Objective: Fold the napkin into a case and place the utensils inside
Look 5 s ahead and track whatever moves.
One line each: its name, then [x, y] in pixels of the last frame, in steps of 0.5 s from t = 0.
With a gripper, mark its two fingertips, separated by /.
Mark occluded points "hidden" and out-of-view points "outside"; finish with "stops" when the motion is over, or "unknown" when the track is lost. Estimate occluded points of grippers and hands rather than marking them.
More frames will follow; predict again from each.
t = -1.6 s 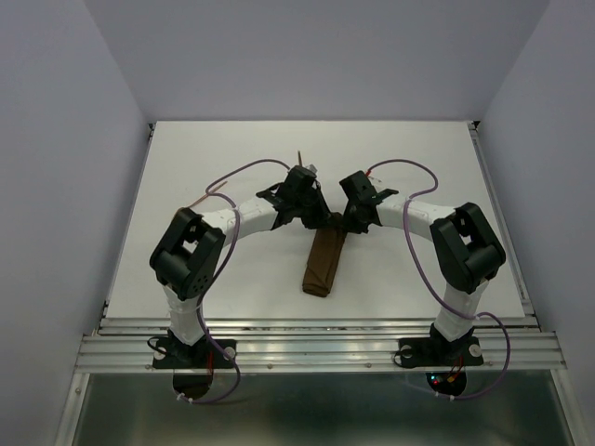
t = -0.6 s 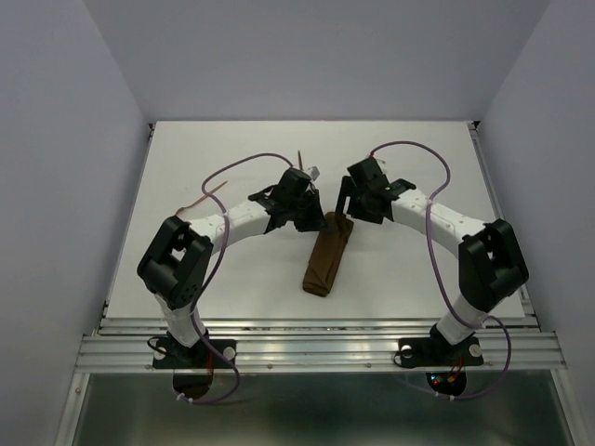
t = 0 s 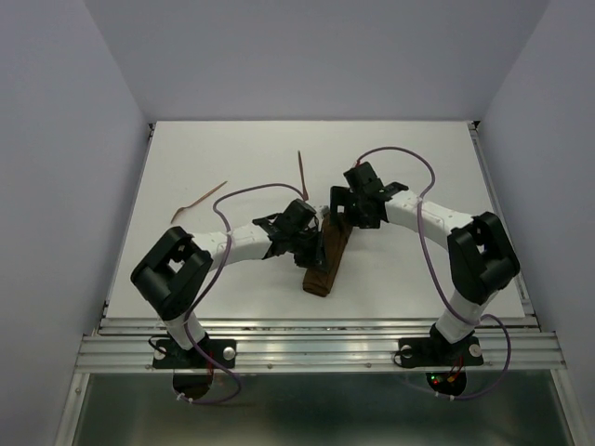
robot's left gripper: [328, 269]/[328, 269] [326, 276]/[326, 276] [327, 276]/[327, 276] [331, 279]/[331, 279] [329, 287]/[329, 287] [332, 287]/[332, 287] [330, 284]/[330, 284] [336, 244]/[338, 245] [336, 222]/[346, 223] stops
robot's right gripper: [331, 223]/[359, 226] [341, 225]/[360, 229] [341, 225]/[349, 228] [342, 225]/[347, 227] [341, 225]/[347, 227] [342, 225]/[346, 227] [343, 227]/[344, 227] [335, 223]/[359, 232] [370, 219]/[395, 231] [385, 230]/[410, 244] [384, 230]/[409, 244]

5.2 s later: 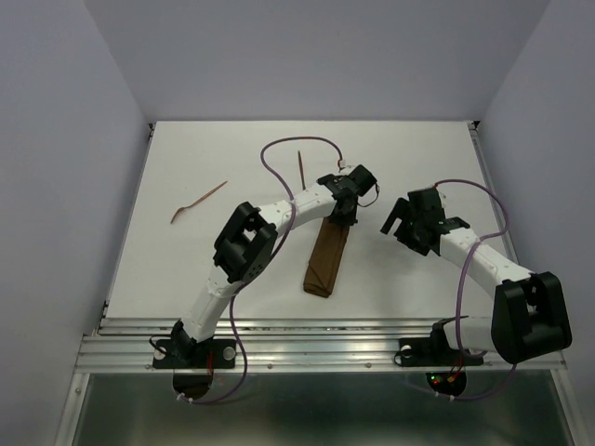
brown folded napkin: [327, 255] [328, 256] [331, 262] [332, 263] [332, 264] [333, 265] [332, 267] stops
robot's left gripper: [340, 224]/[345, 224] [345, 226]/[345, 226] [351, 231]/[351, 231] [354, 231]/[354, 231] [356, 231]/[356, 231] [355, 233]/[355, 233] [352, 240]/[352, 240] [352, 242]/[352, 242] [358, 249]/[358, 249] [353, 246]/[359, 247] [345, 241]/[357, 244]
robot's right gripper: [384, 230]/[408, 244] [380, 233]/[404, 244] [366, 239]/[383, 243] [356, 244]/[368, 245] [356, 243]/[365, 243] [362, 242]/[362, 242] stops

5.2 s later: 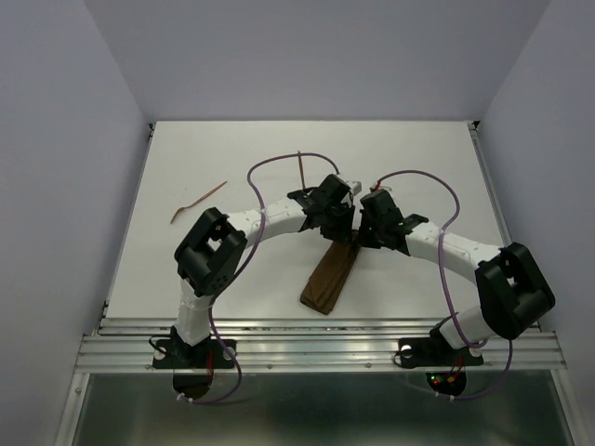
robot's left gripper: [349, 242]/[350, 243] [345, 241]/[345, 241] [355, 237]/[355, 237] [359, 245]/[359, 245] [363, 244]/[363, 244] [357, 235]/[357, 235] [354, 241]/[354, 241] [359, 248]/[359, 248] [359, 248]/[359, 248] [350, 248]/[350, 248] [350, 251]/[350, 251]
robot's right gripper: [359, 240]/[359, 240] [359, 240]/[359, 240] [359, 240]/[359, 240] [360, 241]/[360, 241] [359, 241]/[359, 241] [359, 239]/[359, 239] [359, 239]/[359, 239] [359, 240]/[359, 240] [361, 241]/[361, 241] [363, 241]/[363, 241] [367, 233]/[371, 234]

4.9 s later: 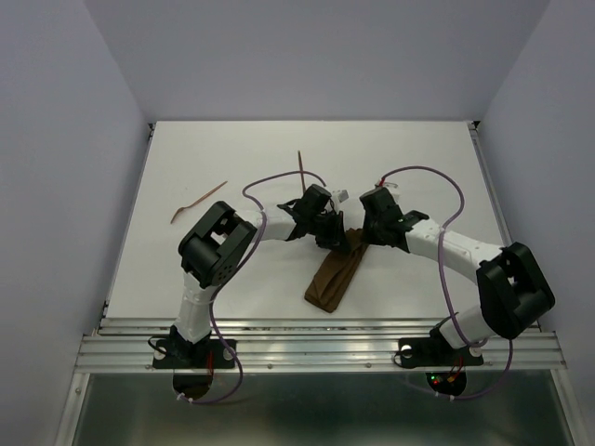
robot's left gripper: [350, 251]/[350, 251] [352, 251]/[352, 251] [359, 251]/[359, 251] [359, 251]/[359, 251] [360, 249]/[360, 249] [362, 246]/[362, 246] [367, 248]/[367, 248] [367, 248]/[367, 248] [369, 248]/[369, 248] [368, 247]/[368, 247] [364, 244]/[364, 244]

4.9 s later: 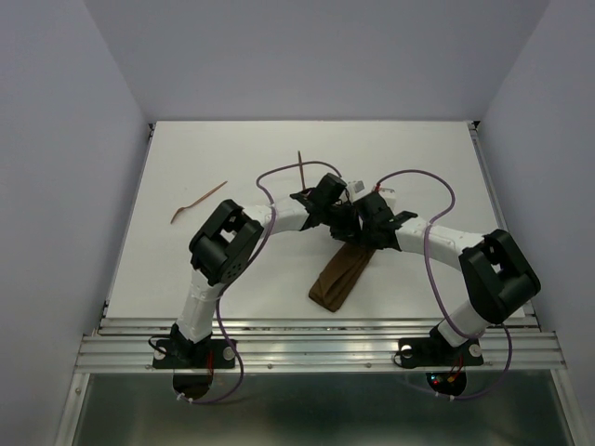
brown folded napkin: [343, 269] [343, 271] [344, 272] [346, 272] [347, 271] [347, 271] [346, 270] [344, 267] [342, 260] [340, 252] [339, 248]
robot's left gripper: [365, 244]/[365, 244] [360, 252]/[360, 252] [362, 251]/[362, 251] [364, 250]/[364, 250] [365, 250]/[365, 250] [365, 250]/[365, 250] [361, 249]/[361, 249] [349, 249]/[350, 249] [326, 236]/[328, 236] [323, 241]/[331, 243] [324, 236]/[334, 239]
robot's right gripper: [368, 241]/[368, 241] [367, 240]/[367, 240] [366, 240]/[366, 240] [366, 240]/[366, 240] [365, 237]/[365, 237] [363, 242]/[363, 242] [364, 239]/[364, 239] [364, 237]/[364, 237] [362, 223]/[362, 223] [358, 218]/[363, 221] [360, 214]/[374, 220]

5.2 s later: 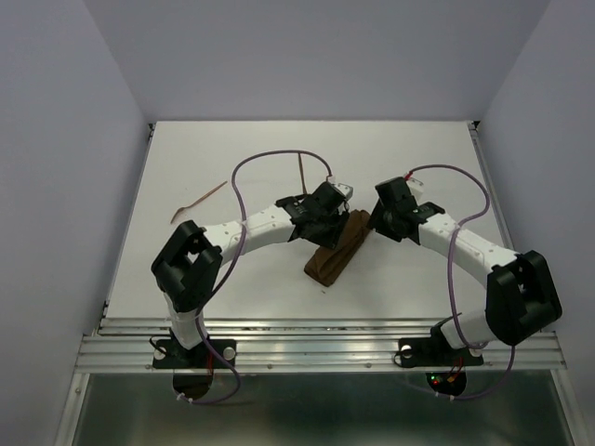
robot's left gripper: [324, 241]/[338, 246] [328, 249]/[337, 254] [329, 255]/[337, 260] [331, 262]/[337, 266] [335, 264]/[335, 264] [345, 268]/[345, 268] [348, 268]/[348, 268] [347, 267]/[347, 268] [340, 256]/[353, 263] [341, 250]/[359, 260] [348, 249]/[359, 255]
robot's right gripper: [370, 225]/[385, 231] [362, 255]/[374, 262] [348, 256]/[357, 263] [349, 258]/[352, 261] [350, 260]/[350, 260] [350, 261]/[350, 261] [350, 261]/[350, 261] [362, 256]/[366, 260] [384, 237]/[398, 251] [393, 221]/[410, 237] [394, 217]/[412, 235]

